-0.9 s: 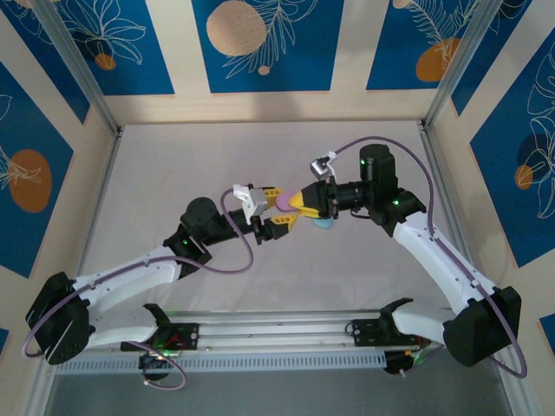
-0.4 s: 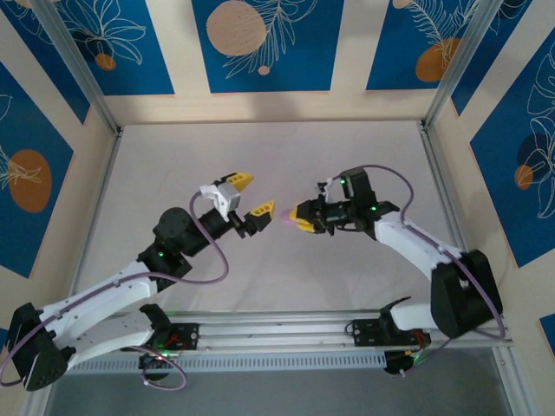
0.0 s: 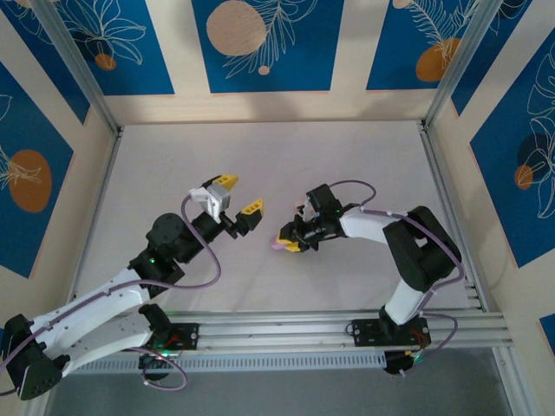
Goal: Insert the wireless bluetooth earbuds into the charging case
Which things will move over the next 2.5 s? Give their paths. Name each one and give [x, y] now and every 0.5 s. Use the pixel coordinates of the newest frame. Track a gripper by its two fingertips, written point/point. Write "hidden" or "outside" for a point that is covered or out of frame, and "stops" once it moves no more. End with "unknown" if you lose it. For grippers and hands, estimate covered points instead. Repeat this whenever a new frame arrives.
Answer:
robot's left gripper: [238, 179]/[261, 198] [238, 179]/[261, 199] [236, 181]/[263, 200] [169, 187]/[203, 189] [162, 205]/[193, 206] [158, 199]/[188, 198]
robot's right gripper: [279, 241]/[284, 245] [281, 242]/[291, 247] [311, 223]/[325, 228] [363, 215]/[384, 219] [347, 201]/[366, 198] [350, 192]/[378, 191]

